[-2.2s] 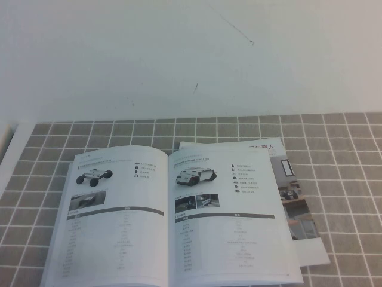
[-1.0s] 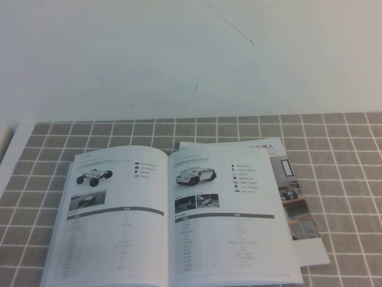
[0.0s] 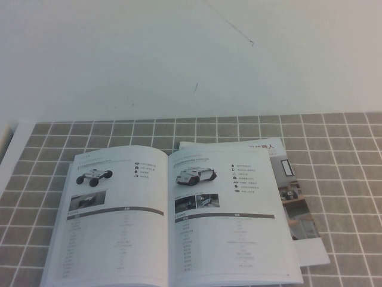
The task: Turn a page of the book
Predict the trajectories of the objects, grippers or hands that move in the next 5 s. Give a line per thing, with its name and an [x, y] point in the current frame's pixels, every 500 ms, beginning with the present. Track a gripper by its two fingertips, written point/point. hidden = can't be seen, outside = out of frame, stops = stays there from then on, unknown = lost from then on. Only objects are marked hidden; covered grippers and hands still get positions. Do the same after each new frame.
open book with white pages: [170, 216] [170, 216] [170, 216] [170, 216] [168, 217] [159, 219] [154, 221] [157, 221] stops
robot's left gripper: outside [17, 212]/[17, 212] [105, 200]/[105, 200] [121, 215]/[121, 215] [121, 214]/[121, 214] [121, 214]/[121, 214] [122, 223]/[122, 223] [143, 227]/[143, 227] [165, 229]/[165, 229] [186, 201]/[186, 201] [156, 206]/[156, 206]
robot's right gripper: outside outside [371, 200]/[371, 200] [291, 200]/[294, 199] [266, 205]/[281, 201] [255, 208]/[269, 206] [245, 203]/[259, 203] [253, 188]/[268, 187] [267, 204]/[283, 203] [264, 206]/[280, 205] [260, 207]/[275, 205]

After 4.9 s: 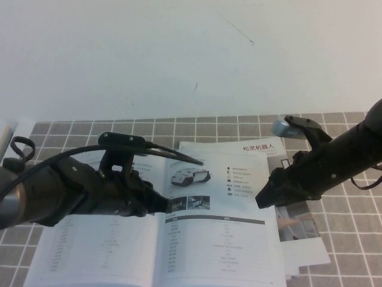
open book with white pages: [157, 221] [157, 221] [179, 216] [201, 212] [212, 212] [218, 213] [220, 214] [220, 215] [220, 215] [219, 214] [214, 214]
closed booklet with red title: [248, 203] [248, 203] [250, 202] [252, 202] [257, 199] stops
robot's left gripper: [161, 197]/[161, 197] [119, 226]/[119, 226] [142, 245]/[142, 245] [173, 243]/[173, 243] [191, 246]/[191, 246] [208, 205]/[208, 205] [205, 217]/[205, 217] [204, 218]/[204, 218] [194, 225]/[194, 225] [218, 198]/[218, 198] [222, 205]/[222, 205]
robot's right gripper: [260, 203]/[275, 202] [261, 218]/[276, 217] [261, 222]/[276, 221] [267, 212]/[282, 211] [288, 192]/[303, 188] [303, 194]/[320, 189] [306, 205]/[324, 201] [306, 216]/[324, 214] [305, 215]/[321, 214] [277, 206]/[288, 207] [307, 198]/[319, 197]

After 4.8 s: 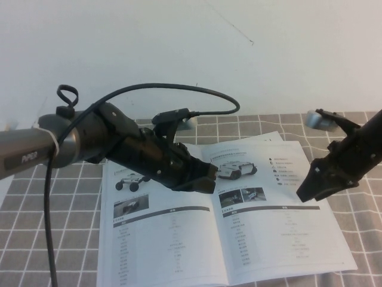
open book with white pages: [218, 214] [207, 215] [204, 215] [202, 215] [201, 215] [201, 214] [200, 212] [201, 208] [202, 210] stops
robot's left gripper: [223, 190]/[223, 190] [204, 218]/[204, 218] [202, 218]/[202, 218] [198, 198]/[198, 198] [180, 219]/[180, 219] stops
robot's right gripper: [300, 198]/[312, 197] [309, 212]/[322, 211] [292, 199]/[304, 201] [295, 198]/[307, 198] [295, 198]/[307, 198] [296, 199]/[307, 198] [292, 210]/[302, 210] [285, 182]/[293, 183] [288, 167]/[298, 169] [288, 169]/[299, 170] [292, 191]/[305, 191]

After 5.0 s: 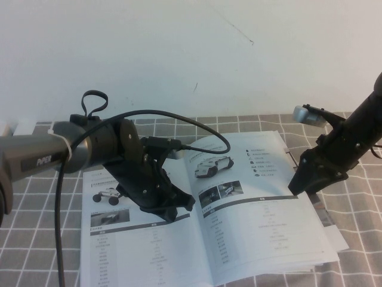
robot's left gripper: [181, 218]/[181, 218] [181, 218]/[181, 218] [181, 218]/[181, 218] [181, 218]/[181, 218] [181, 218]/[181, 218] [182, 216]/[182, 216] [183, 215]/[183, 215] [184, 199]/[184, 199] [179, 152]/[179, 152] [247, 187]/[247, 187] [294, 211]/[294, 211]
robot's right gripper: [292, 191]/[305, 191] [291, 190]/[303, 190] [294, 183]/[306, 184] [290, 197]/[301, 198] [292, 198]/[303, 198] [277, 180]/[287, 183] [276, 150]/[287, 152] [244, 132]/[254, 134] [217, 150]/[226, 152] [208, 140]/[216, 143] [207, 140]/[215, 142]

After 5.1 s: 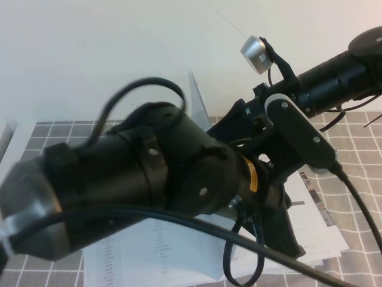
robot's left gripper: [284, 209]/[284, 209] [252, 188]/[252, 188] [249, 188]/[249, 188] [243, 190]/[243, 190] [237, 193]/[237, 193] [200, 210]/[200, 210] [182, 227]/[182, 227] [167, 253]/[167, 253] [155, 240]/[155, 240] [152, 258]/[152, 258] [138, 195]/[138, 195]
robot's right gripper: [207, 140]/[215, 142] [207, 140]/[215, 142] [205, 130]/[213, 131] [234, 123]/[243, 117] [249, 170]/[250, 170] [248, 187]/[248, 187] [248, 187]/[248, 187] [249, 187]/[249, 187] [247, 190]/[247, 190] [247, 195]/[247, 195] [266, 111]/[266, 111]

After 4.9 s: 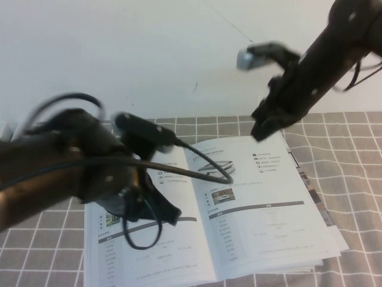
robot's left gripper: [144, 208]/[144, 208] [64, 167]/[64, 167] [60, 242]/[60, 242] [102, 246]/[102, 246] [99, 255]/[99, 255] [68, 265]/[68, 265] outside outside stops
robot's right gripper: [255, 135]/[255, 135] [376, 52]/[376, 52] outside outside outside outside outside stops

